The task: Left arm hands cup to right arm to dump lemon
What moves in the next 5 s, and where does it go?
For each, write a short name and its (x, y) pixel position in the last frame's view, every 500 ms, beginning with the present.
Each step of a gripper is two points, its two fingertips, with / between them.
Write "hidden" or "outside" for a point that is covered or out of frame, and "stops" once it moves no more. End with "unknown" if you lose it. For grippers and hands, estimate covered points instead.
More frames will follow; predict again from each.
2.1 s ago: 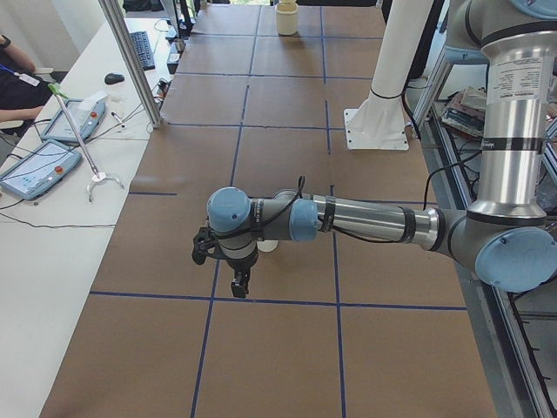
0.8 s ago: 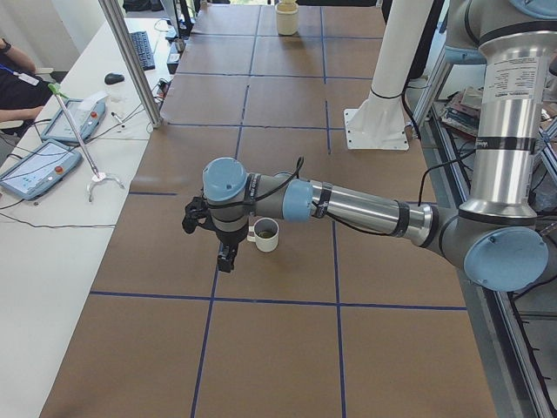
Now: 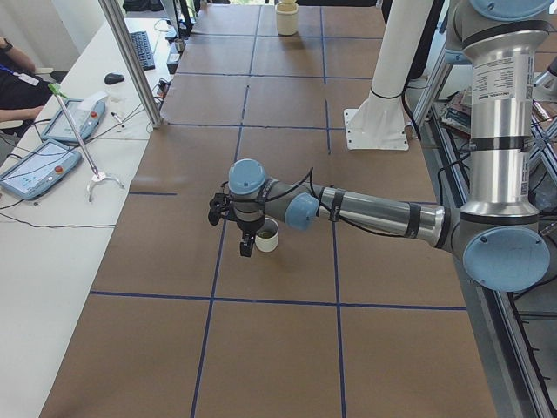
white mug: (265, 235) (265, 235) (265, 235) (265, 234) (264, 230) (257, 199) (249, 163) (241, 130) (244, 118) (248, 106) (252, 97)
robot's left gripper: (248, 252)/(255, 226) (258, 253)/(262, 228) (262, 252)/(265, 229) (263, 247)/(265, 238) (263, 236)/(263, 235) (254, 204)/(254, 203) (244, 162)/(244, 162) (249, 126)/(249, 125) (251, 109)/(250, 108) (256, 100)/(255, 99) (261, 93)/(260, 93)
robot's right gripper: (268, 6)/outside (269, 6)/outside (269, 7)/(268, 0) (269, 7)/(268, 0) (269, 7)/outside (263, 10)/(260, 4) (252, 20)/(243, 14) (248, 42)/(236, 36) (254, 65)/(240, 58) (269, 86)/(254, 77) (276, 91)/(260, 83)

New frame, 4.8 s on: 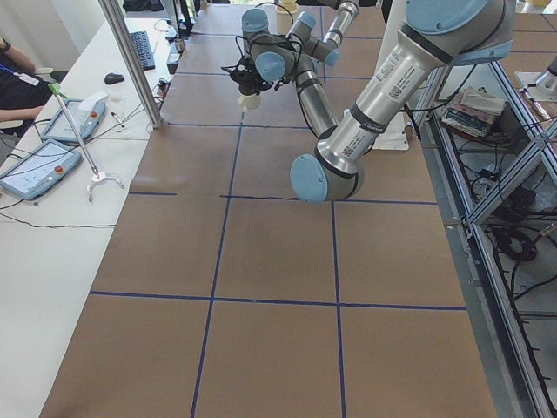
white mug: (250, 98) (256, 95) (262, 91) (266, 89) (268, 90) (270, 91) (262, 77) (255, 62) (258, 44) (269, 27) (276, 16)
robot's left gripper: (259, 94)/(258, 94) (267, 90)/(266, 90) (273, 88)/(272, 87) (275, 83)/(274, 83) (276, 83)/(275, 82) (278, 87)/(261, 76) (276, 117)/(262, 102) (271, 147)/(266, 129) (264, 176)/(266, 158) stops
robot's right gripper: (275, 90)/(259, 82) (276, 91)/(260, 83) (276, 91)/(260, 83) (276, 91)/(260, 83) (279, 93)/(264, 87) (279, 94)/(264, 87) (273, 90)/(259, 83) (259, 77)/(250, 70) (263, 52)/(255, 45) (273, 31)/(268, 29) (281, 19)/(277, 21)

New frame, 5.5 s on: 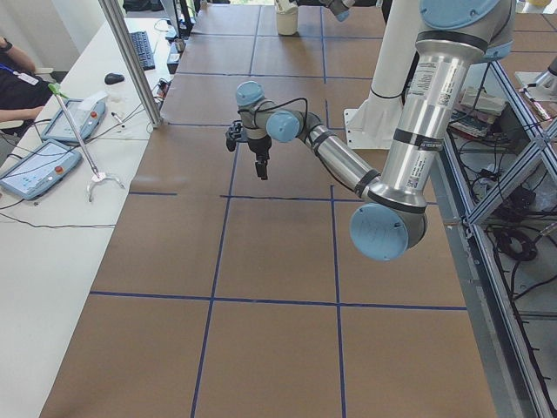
robot's right gripper: (289, 3)/(287, 10) outside/(288, 5) outside/(286, 0) outside outside outside outside outside outside outside outside

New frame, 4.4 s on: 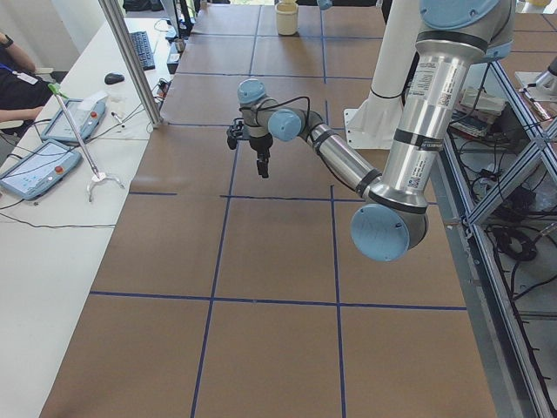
white mug: hidden hidden hidden hidden (239, 30) (239, 46) (238, 60) hidden (252, 95) stops
robot's left gripper: (266, 178)/(267, 159) (266, 178)/(267, 160) (266, 178)/(267, 160) (265, 177)/(267, 158) (263, 166)/(266, 147) (264, 156)/(267, 138) (260, 147)/(261, 129) (262, 124)/(256, 107) (263, 104)/(255, 87) stops
robot's right gripper: outside outside outside outside/(247, 3) (243, 27)/(241, 24) (246, 55)/(239, 49) (250, 85)/(241, 75) (257, 98)/(250, 87) (260, 103)/(252, 92) (261, 106)/(253, 93) (264, 106)/(255, 94)

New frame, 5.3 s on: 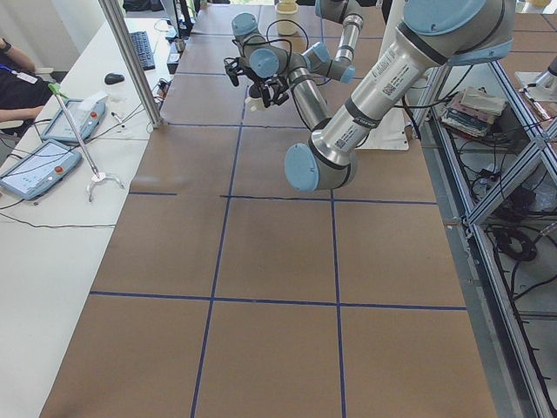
white mug: (257, 98) (257, 98) (257, 98) (257, 98) (257, 98) (257, 99) (255, 103) (245, 116) (235, 129) (228, 145) (237, 175)
robot's left gripper: (266, 103)/(259, 89) (267, 104)/(260, 91) (267, 103)/(264, 97) (267, 103)/(265, 99) (266, 102)/(266, 101) (266, 102)/(266, 101) (266, 103)/(265, 103) (262, 106)/(262, 106) (241, 118)/(241, 117) (225, 149)/(225, 148) (229, 182)/(229, 181)

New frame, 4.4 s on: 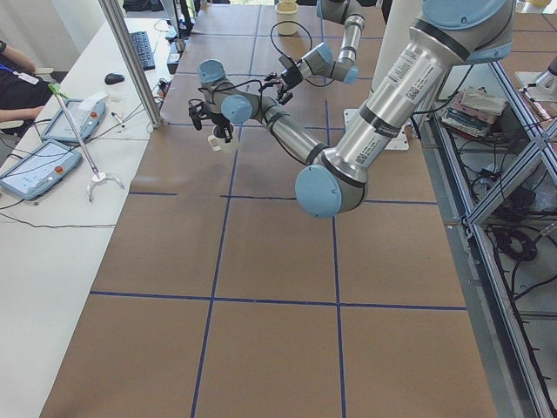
white mug: (226, 140) (235, 171) (244, 201) (253, 222) (260, 229) (264, 230) (266, 232) (266, 232) hidden hidden hidden
robot's left gripper: (228, 143)/(227, 143) (226, 177)/(226, 176) (243, 209)/(243, 208) (255, 228)/(255, 227) (260, 236)/(260, 235) (264, 236)/(264, 235) (266, 237)/(266, 235) (265, 239)/(266, 228) (257, 254)/(263, 231) (256, 271)/(266, 246) (268, 287)/(276, 257)
robot's right gripper: (269, 106)/(259, 92) (263, 103)/(254, 89) (255, 96)/(247, 82) (250, 73)/(243, 62) (247, 61)/(241, 51) (247, 60)/(241, 50) (247, 60)/(241, 50) (247, 60)/(241, 50) (246, 56)/(240, 47) (244, 49)/(239, 39) (248, 31)/(242, 22)

